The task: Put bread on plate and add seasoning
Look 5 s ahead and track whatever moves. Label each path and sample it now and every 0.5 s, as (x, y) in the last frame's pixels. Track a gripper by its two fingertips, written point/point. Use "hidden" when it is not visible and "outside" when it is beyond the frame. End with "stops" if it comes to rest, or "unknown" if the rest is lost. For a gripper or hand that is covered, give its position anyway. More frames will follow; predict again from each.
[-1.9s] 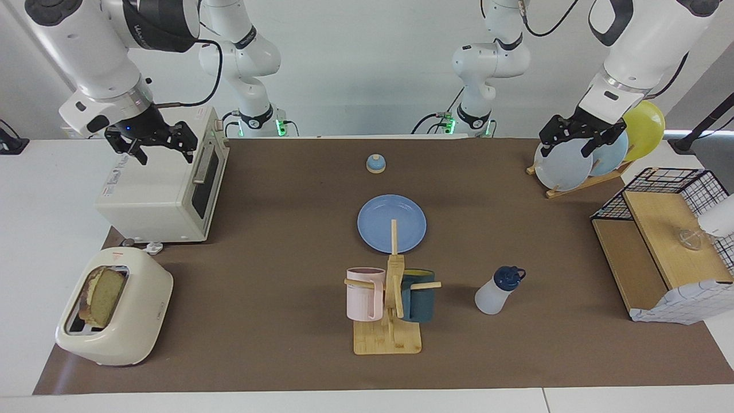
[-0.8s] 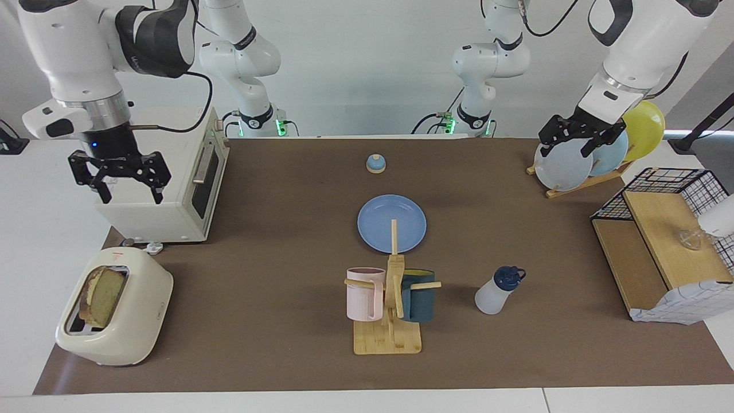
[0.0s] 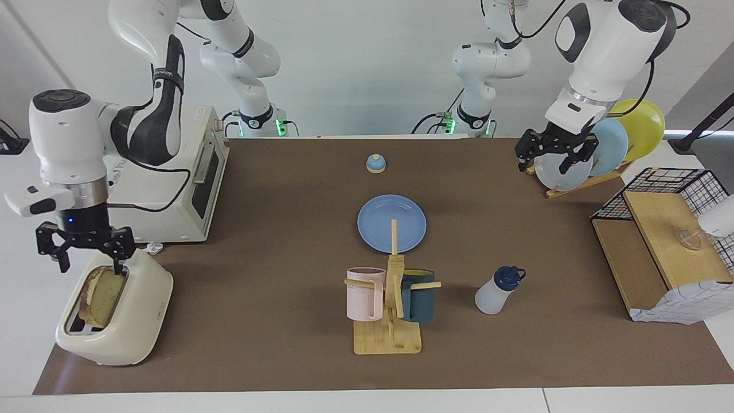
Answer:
slice of bread: (102, 298) (102, 298) (103, 297) (169, 262) (243, 234) (318, 220) (367, 219) (394, 219) (407, 217) (402, 218) (399, 219)
robot's left gripper: (526, 169)/(564, 170) (503, 189)/(540, 192) (494, 205)/(530, 209) (484, 220)/(519, 224) (471, 239)/(504, 243) (470, 248)/(502, 252) (460, 254)/(492, 258) (470, 263)/(503, 265) (469, 270)/(502, 271) (476, 278)/(509, 278) (480, 286)/(514, 285)
robot's right gripper: (67, 271)/(117, 274) (73, 283)/(105, 283) (84, 283)/(90, 283) (141, 254)/(145, 253) (240, 213)/(243, 213) (314, 199)/(317, 199) (364, 203)/(366, 203) (390, 203)/(393, 203) (405, 203)/(407, 203) (401, 203)/(403, 203) (397, 202)/(399, 202)

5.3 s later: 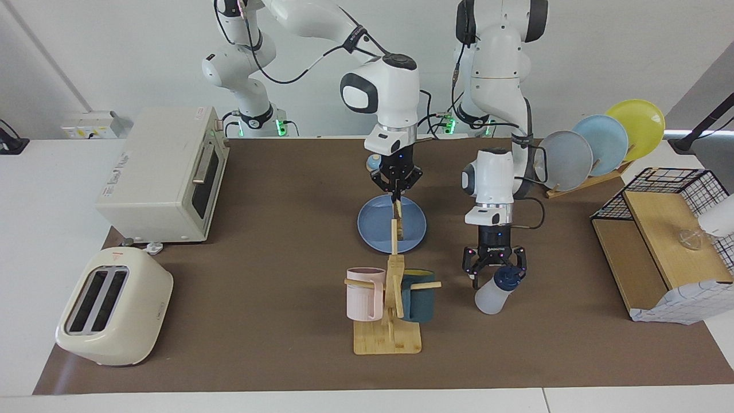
slice of bread: (398, 219) (395, 222) (387, 223) stops
seasoning bottle with blue cap: (497, 291) (497, 291) (497, 291) (497, 291) (497, 291) (499, 292) (504, 296) (513, 292) (517, 286) (517, 269) (511, 230)
robot's left gripper: (480, 290)/(514, 289) (480, 294)/(515, 292) (482, 299)/(516, 297) (482, 299)/(516, 297) (489, 303)/(509, 302) (492, 304)/(508, 302) (495, 307)/(511, 306) (507, 302)/(524, 302) (506, 295)/(523, 295) (507, 279)/(526, 283) (504, 233)/(521, 242)
robot's right gripper: (396, 203)/(398, 202) (387, 207)/(390, 206) (372, 211)/(375, 211) (364, 212)/(367, 212) (351, 213)/(369, 213) (325, 203)/(358, 204) (265, 188)/(301, 189) (193, 163)/(232, 162) (174, 162)/(215, 159) (170, 167)/(212, 164) (196, 165)/(235, 160)

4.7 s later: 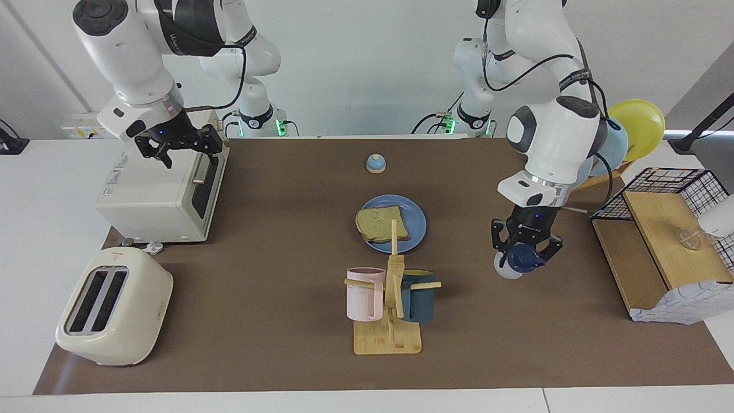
seasoning bottle with blue cap: (516, 260) (508, 215) (489, 183) (463, 166) (453, 157) (451, 151) stops
robot's left gripper: (506, 266)/(525, 272) (502, 215)/(518, 226) (487, 184)/(497, 197) (455, 163)/(461, 177) (452, 157)/(456, 170) (450, 151)/(455, 164) stops
robot's right gripper: (172, 166)/(213, 163) (234, 157)/(271, 151) (296, 139)/(330, 130) (320, 131)/(355, 116) (383, 127)/(419, 110) (411, 136)/(434, 125) (418, 131)/(439, 121) (420, 132)/(435, 125) stops

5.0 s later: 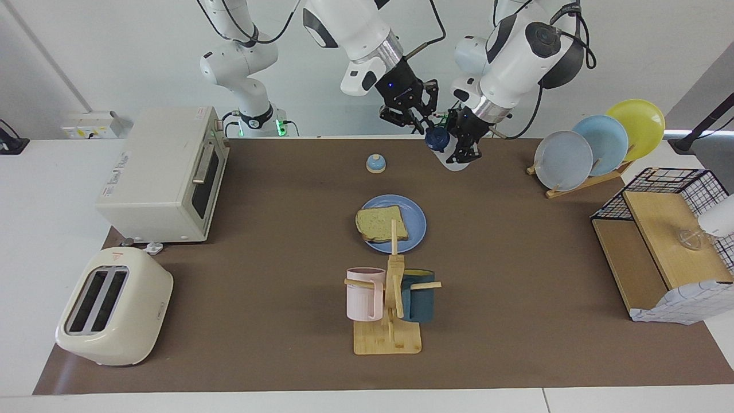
seasoning bottle with blue cap: (448, 148) (448, 148) (448, 148) (448, 147) (448, 147) (450, 148) (456, 152) (459, 161) (447, 170) (431, 172) (420, 176)
robot's left gripper: (446, 150)/(451, 162) (446, 150)/(451, 163) (446, 150)/(451, 163) (445, 150)/(451, 163) (445, 146)/(451, 159) (445, 147)/(452, 160) (453, 154)/(460, 166) (460, 164)/(466, 175) (451, 174)/(456, 184) (441, 176)/(442, 185) (433, 178)/(429, 186)
robot's right gripper: (425, 133)/(433, 129) (427, 132)/(432, 129) (428, 131)/(430, 130) (424, 134)/(426, 134) (415, 143)/(417, 143) (366, 166)/(392, 161) (244, 180)/(283, 178) (179, 155)/(220, 155) (164, 159)/(203, 161) (156, 164)/(196, 163) (156, 166)/(196, 163)

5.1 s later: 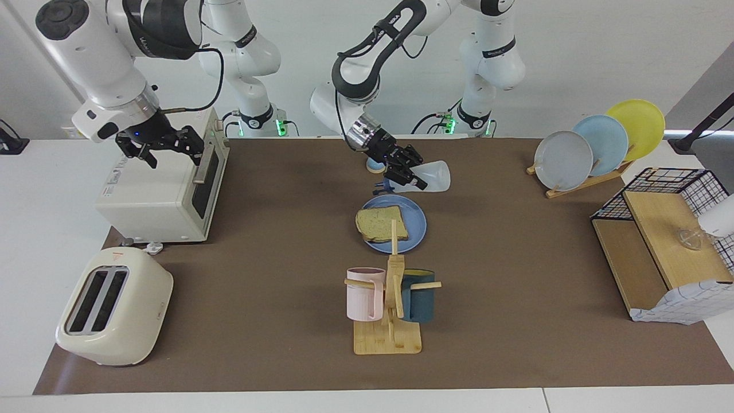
seasoning bottle with blue cap: (419, 178) (427, 184) (453, 206) (443, 206) (413, 189) (436, 202) (457, 220) (408, 195) (418, 198) (462, 221) (486, 230)
robot's left gripper: (433, 180)/(428, 188) (442, 185)/(435, 193) (468, 207)/(461, 217) (469, 211)/(463, 221) (413, 182)/(405, 189) (445, 200)/(439, 208) (480, 223)/(475, 233) (418, 195)/(410, 203) (426, 196)/(419, 205) (475, 221)/(471, 231) (506, 229)/(506, 239)

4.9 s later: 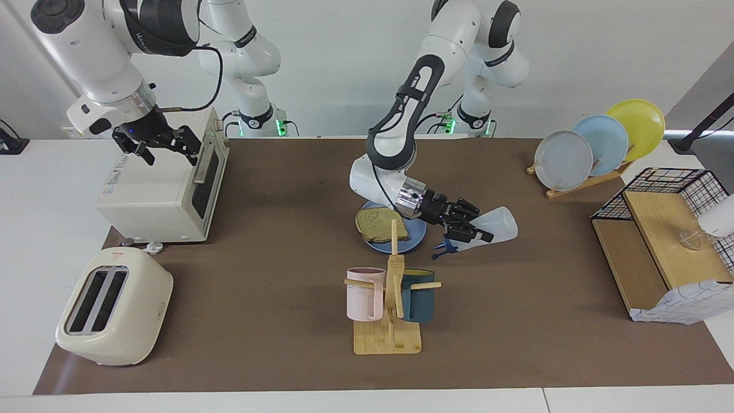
seasoning bottle with blue cap: (484, 229) (494, 232) (505, 233) (516, 236) (517, 250) (505, 249) (496, 246) (490, 246) (492, 254) (496, 259) (497, 259)
robot's left gripper: (499, 229)/(498, 239) (509, 231)/(512, 239) (519, 226)/(531, 232) (516, 240)/(533, 244) (511, 259)/(529, 262) (498, 257)/(514, 258) (487, 252)/(502, 253) (482, 256)/(497, 258) (479, 265)/(493, 267) (491, 267)/(507, 270) (490, 268)/(504, 270)

